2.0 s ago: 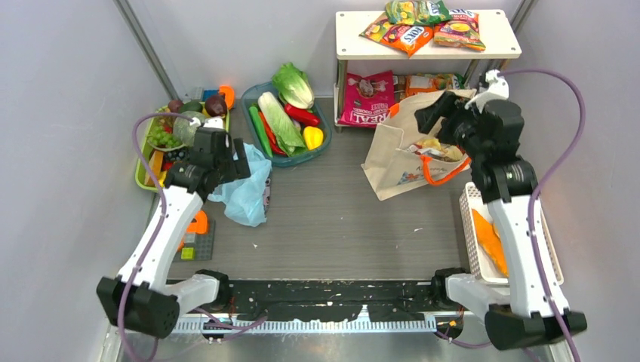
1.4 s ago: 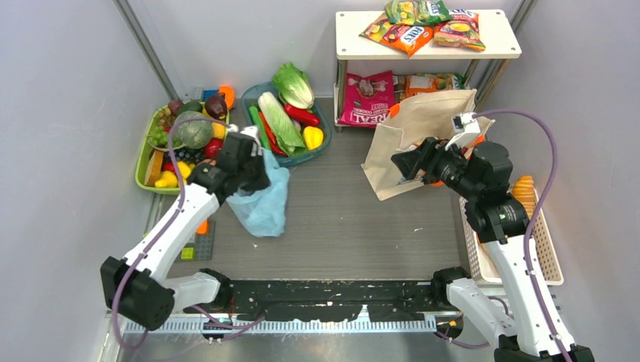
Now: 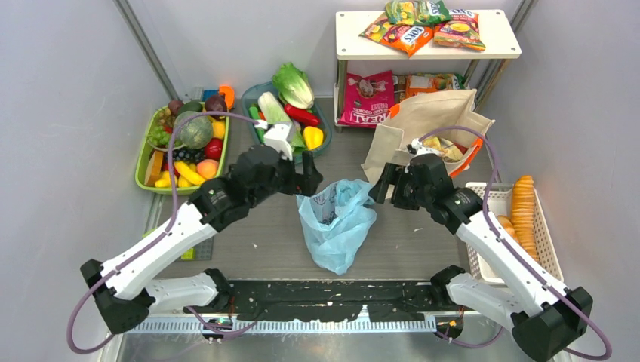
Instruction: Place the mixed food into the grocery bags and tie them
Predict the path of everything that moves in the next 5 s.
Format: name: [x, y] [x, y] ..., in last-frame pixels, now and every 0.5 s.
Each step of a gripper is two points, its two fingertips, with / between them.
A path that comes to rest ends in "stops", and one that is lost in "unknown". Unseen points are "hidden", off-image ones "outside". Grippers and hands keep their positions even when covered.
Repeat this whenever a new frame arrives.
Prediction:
light blue plastic bag: [336, 222] [336, 222] [336, 222] [333, 212] [321, 207] [317, 206] [309, 205] [300, 205] [299, 210] [307, 207] [310, 203]
robot's left gripper: [295, 171]/[323, 177] [294, 183]/[320, 185] [295, 193]/[315, 192] [303, 182]/[304, 182] [287, 153]/[287, 153] [295, 158]/[295, 158] [303, 167]/[303, 168] [307, 170]/[308, 170] [308, 174]/[308, 175] [293, 171]/[294, 171] [258, 166]/[259, 166]
robot's right gripper: [371, 194]/[393, 199] [369, 179]/[391, 190] [356, 180]/[373, 192] [372, 192]/[372, 192] [371, 211]/[374, 211] [369, 224]/[385, 221] [353, 208]/[362, 204] [315, 214]/[316, 214] [299, 203]/[299, 203] [314, 213]/[314, 213] [331, 202]/[332, 202]

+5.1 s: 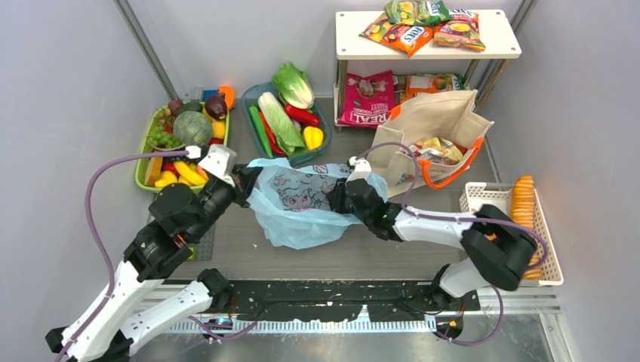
light blue plastic bag: [310, 202] [306, 205] [308, 205] [308, 205] [307, 204] [307, 207] [312, 210] [316, 212] [324, 213] [344, 212] [361, 205]
robot's left gripper: [263, 164]/[263, 164] [271, 164]/[272, 164] [272, 164]/[272, 165] [272, 164]/[273, 165] [272, 164]/[273, 165] [257, 144]/[282, 159] [324, 182]/[324, 182] [344, 197]/[344, 197] [350, 220]/[351, 220] [334, 232]/[334, 232] [328, 231]/[328, 231]
robot's right gripper: [328, 196]/[333, 196] [323, 202]/[339, 196] [359, 198]/[380, 198] [370, 219]/[386, 228] [371, 218]/[371, 218] [374, 210]/[374, 210] [376, 201]/[376, 201] [377, 202]/[377, 202] [379, 186]/[380, 186] [398, 145]/[399, 145] [434, 137]/[435, 137]

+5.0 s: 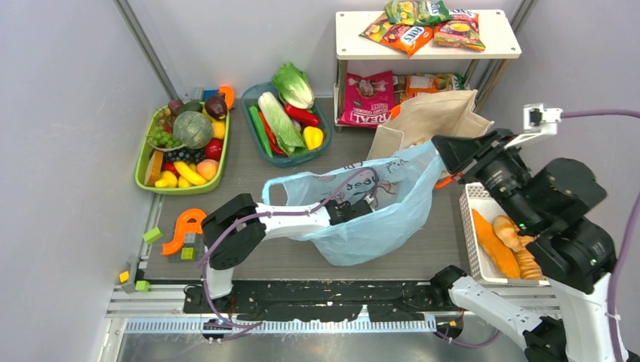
light blue plastic bag: [361, 205] [361, 202] [340, 208] [333, 207] [343, 217] [342, 217] [341, 217] [336, 214] [325, 203] [324, 201] [330, 208]
green netted melon: [192, 130] [192, 130] [192, 130] [192, 130] [192, 130] [192, 130] [192, 130] [211, 130] [266, 133] [337, 190] [343, 208]
robot's left gripper: [328, 231]/[328, 231] [322, 221]/[324, 225] [321, 182]/[332, 196] [221, 153]/[253, 161] [171, 159]/[199, 138] [150, 165]/[167, 141] [152, 152]/[165, 138] [168, 123]/[169, 122] [219, 83]/[220, 83] [349, 126]/[350, 127] [353, 158]/[354, 159]
robot's right gripper: [436, 137]/[436, 137] [438, 139]/[439, 139] [401, 173]/[402, 173] [402, 182]/[402, 182] [409, 196]/[409, 196] [402, 197]/[403, 197] [404, 194]/[405, 194] [399, 192]/[399, 192] [386, 170]/[387, 170] [389, 165]/[389, 165] [391, 171]/[392, 171]

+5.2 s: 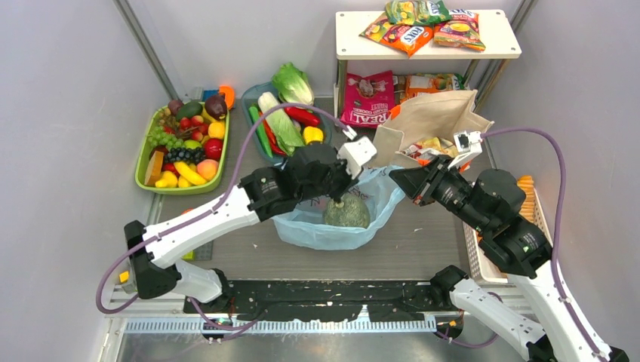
light blue plastic bag: [333, 211] [329, 218] [324, 224] [329, 222] [334, 218] [335, 216] [331, 205] [324, 188] [338, 198] [366, 200] [373, 202]
green netted melon: [346, 215] [341, 221] [336, 227] [334, 225] [328, 219] [327, 217] hidden hidden hidden hidden hidden
robot's left gripper: [357, 178]/[358, 180] [352, 203]/[353, 205] [353, 197]/[353, 199] [348, 189]/[357, 224] [299, 156]/[324, 189] [258, 162]/[289, 183] [276, 167]/[281, 170] [252, 109]/[253, 110] [252, 112]/[267, 119] [195, 111]/[229, 105] [154, 147]/[185, 130]
robot's right gripper: [391, 173]/[392, 173] [388, 174]/[389, 174] [385, 184]/[385, 184] [392, 173]/[392, 173] [395, 172]/[396, 173] [395, 173]/[396, 173] [395, 172]/[396, 172] [429, 131]/[430, 131] [417, 151]/[417, 151] [419, 172]/[420, 172] [405, 177]/[406, 177]

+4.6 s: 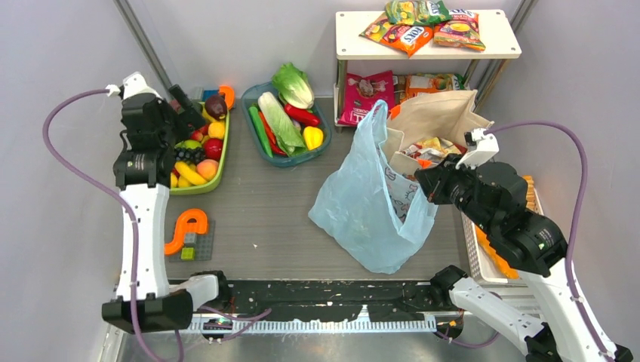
light blue plastic bag: [374, 201] [372, 202] [371, 201] [370, 201] [370, 201] [372, 201] [376, 200] [379, 203] [382, 209] [384, 214] [380, 216]
bunch of dark grapes: [185, 156] [185, 156] [185, 156] [185, 156] [185, 154] hidden [344, 137] [355, 156] [374, 192] [392, 222] [396, 213]
robot's left gripper: [169, 128]/[200, 111] [147, 149]/[178, 137] [167, 156]/[192, 145] [170, 158]/[191, 145] [177, 157]/[187, 149] [183, 126]/[187, 124] [282, 107]/[288, 107] [389, 148]/[393, 151] [418, 161]/[423, 165] [395, 220]/[397, 225] [405, 204]/[406, 209]
robot's right gripper: [417, 174]/[418, 174] [403, 179]/[403, 179] [398, 178]/[399, 178] [395, 174]/[396, 174] [396, 174]/[397, 174] [404, 175]/[405, 175] [425, 173]/[426, 173] [443, 186]/[443, 186] [444, 185]/[445, 185] [447, 182]/[448, 183] [441, 182]/[442, 182]

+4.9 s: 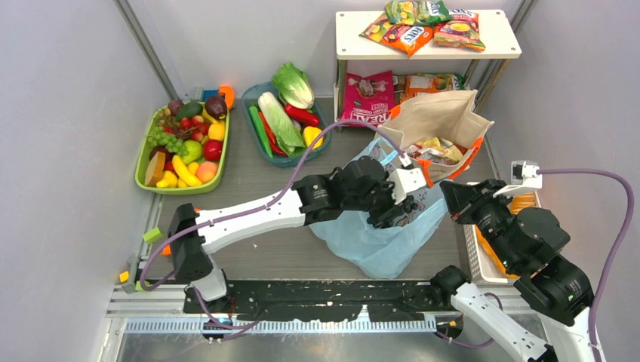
light blue plastic bag: [380, 216] [379, 217] [380, 215] [379, 217] [379, 218] [377, 214] [387, 200] [387, 199] [386, 197] stops
robot's left gripper: [402, 207]/[403, 212] [410, 208]/[411, 214] [393, 194]/[397, 222] [375, 150]/[391, 181] [389, 153]/[400, 174] [380, 146]/[380, 147] [331, 110]/[348, 131] [278, 108]/[310, 122] [266, 107]/[296, 105] [273, 134]/[299, 130] [280, 133]/[290, 130]
robot's right gripper: [443, 182]/[443, 183] [436, 184]/[437, 184] [443, 181]/[443, 181] [442, 181]/[443, 181] [443, 180]/[443, 180] [445, 179]/[446, 179] [470, 168]/[471, 168] [458, 174]/[459, 174] [452, 173]/[453, 173] [433, 170]/[434, 170] [428, 167]/[428, 167]

